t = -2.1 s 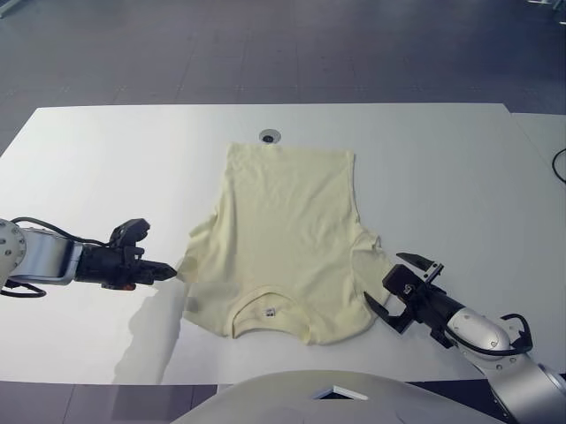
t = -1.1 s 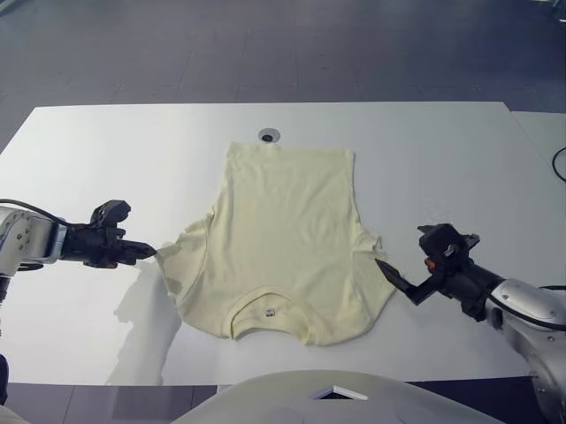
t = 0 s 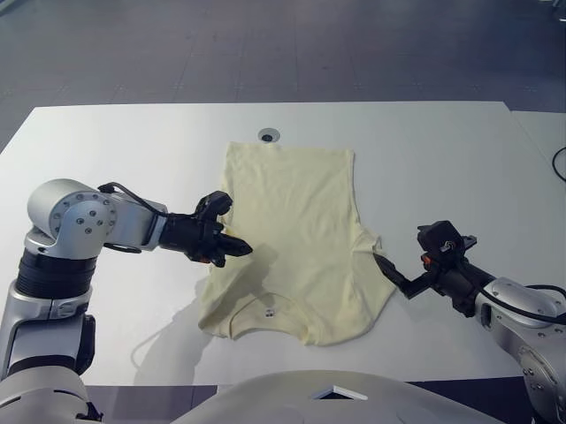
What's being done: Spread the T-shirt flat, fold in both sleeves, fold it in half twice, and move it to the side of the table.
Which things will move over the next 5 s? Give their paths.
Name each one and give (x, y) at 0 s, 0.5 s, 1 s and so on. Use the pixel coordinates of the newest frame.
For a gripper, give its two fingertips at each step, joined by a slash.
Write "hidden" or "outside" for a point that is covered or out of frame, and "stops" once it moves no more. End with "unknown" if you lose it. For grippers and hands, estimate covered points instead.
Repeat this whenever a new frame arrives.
pale yellow T-shirt: (292, 246) (293, 245) (293, 245) (294, 245) (294, 245) (308, 246) (306, 245) (304, 245) stops
left gripper: (253, 249)/(250, 252) (240, 205)/(225, 208) (228, 162)/(199, 164) (225, 145)/(192, 148) (228, 148)/(195, 149) (230, 150)/(198, 151) (232, 152)/(201, 155) (235, 155)/(205, 158) (228, 237)/(193, 218) (233, 292)/(209, 258) (248, 316)/(247, 276)
right gripper: (373, 254)/(417, 228) (373, 263)/(413, 248) (372, 273)/(409, 268) (372, 276)/(395, 278) (371, 276)/(374, 280) (402, 255)/(406, 260) (360, 243)/(364, 248) (330, 222)/(335, 229) (363, 276)/(381, 252) (375, 310)/(391, 266) (365, 317)/(365, 265)

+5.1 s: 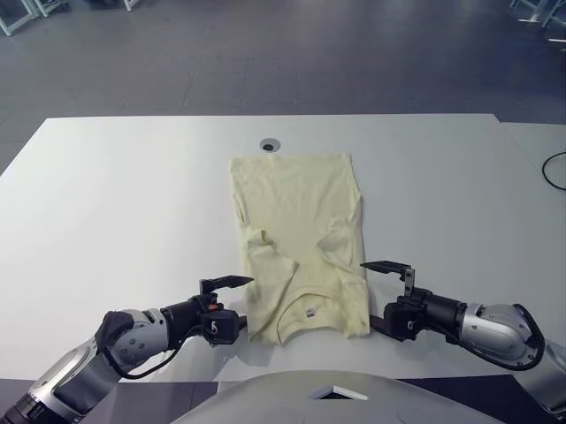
pale yellow T-shirt: (301, 247) (301, 247) (301, 247) (294, 248) (286, 248) (284, 234) (284, 216) (284, 204) (287, 203) (290, 203) (286, 219)
left gripper: (251, 321)/(255, 279) (254, 315)/(258, 300) (255, 309)/(257, 304) (246, 307)/(247, 304) (234, 306)/(234, 303) (235, 262)/(234, 261) (239, 207)/(236, 208) (240, 176)/(236, 178) (254, 188)/(250, 189) (268, 199)/(264, 200) (261, 208)/(257, 210)
right gripper: (363, 318)/(360, 265) (360, 318)/(355, 281) (358, 307)/(354, 297) (359, 290)/(357, 286) (360, 273)/(359, 269) (349, 237)/(350, 235) (336, 196)/(338, 196) (327, 167)/(330, 169) (324, 174)/(327, 176) (322, 182)/(325, 183) (322, 196)/(325, 198)

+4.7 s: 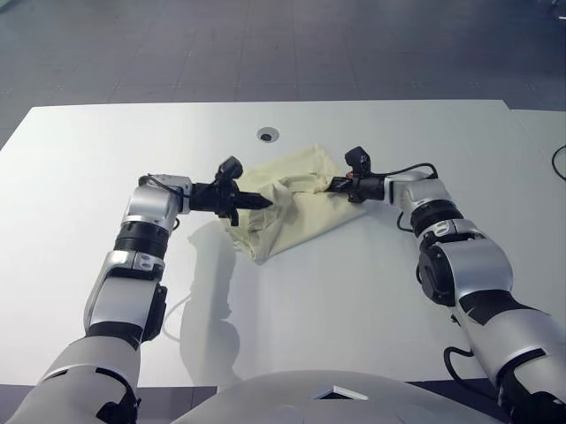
pale yellow T-shirt: (291, 202) (283, 230) (274, 258) (274, 253) (275, 246) (275, 245) (274, 245) (265, 245) (234, 250) (234, 250) (246, 244)
left gripper: (273, 203)/(270, 205) (252, 212)/(249, 213) (231, 220)/(229, 222) (225, 217)/(222, 219) (220, 211)/(213, 212) (250, 205)/(228, 189) (269, 255)/(238, 225) (241, 246)/(231, 201) (216, 219)/(214, 176) (215, 206)/(187, 175) (236, 211)/(204, 182)
right gripper: (321, 185)/(324, 186) (323, 204)/(326, 206) (326, 223)/(329, 225) (320, 211)/(323, 213) (320, 179)/(324, 182) (304, 183)/(320, 164) (318, 207)/(336, 173) (321, 233)/(331, 193) (311, 250)/(322, 205) (310, 210)/(332, 171) (317, 190)/(346, 156)

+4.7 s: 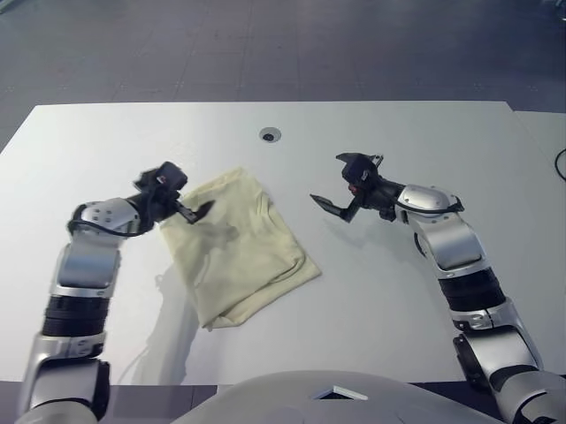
pale yellow T-shirt: (234, 250) (254, 239) (274, 229) (276, 223) (278, 216) (278, 215) (277, 216) (275, 216) (273, 215) (275, 223) (283, 244)
left gripper: (215, 201)/(177, 174) (250, 217)/(222, 188) (286, 234)/(268, 201) (267, 266)/(256, 223) (248, 298)/(244, 245) (244, 298)/(245, 251) (249, 277)/(253, 247) (248, 268)/(250, 261) (245, 266)/(247, 263) (242, 277)/(243, 272) (238, 304)/(238, 297)
right gripper: (310, 194)/(336, 157) (321, 187)/(352, 155) (333, 180)/(369, 152) (339, 222)/(364, 183) (345, 263)/(358, 214) (345, 281)/(349, 229) (340, 284)/(338, 234) (327, 263)/(321, 223) (323, 252)/(317, 229) (329, 258)/(326, 250) (341, 285)/(340, 278)

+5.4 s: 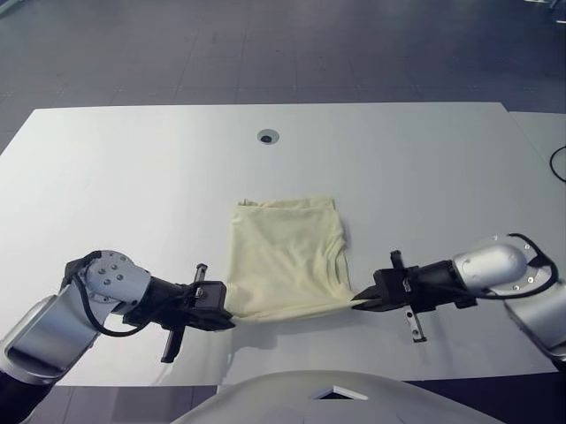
pale yellow T-shirt: (288, 261) (290, 246) (291, 234) (289, 226) (287, 216) (291, 209) (301, 204) (317, 194) (411, 177) (439, 177) (439, 177)
left gripper: (235, 326)/(233, 316) (241, 269)/(238, 260) (248, 219)/(243, 211) (250, 198)/(246, 191) (253, 187)/(249, 182) (233, 121)/(214, 121) (225, 99)/(190, 98) (236, 111)/(189, 103) (220, 124)/(166, 114) (202, 134)/(140, 134) (198, 150)/(126, 156)
right gripper: (351, 307)/(351, 299) (349, 260)/(354, 247) (341, 216)/(349, 205) (336, 205)/(343, 198) (328, 198)/(335, 192) (302, 173)/(312, 161) (291, 177)/(307, 158) (309, 195)/(331, 171) (399, 171)/(449, 165) (423, 156)/(480, 159) (399, 170)/(463, 171)

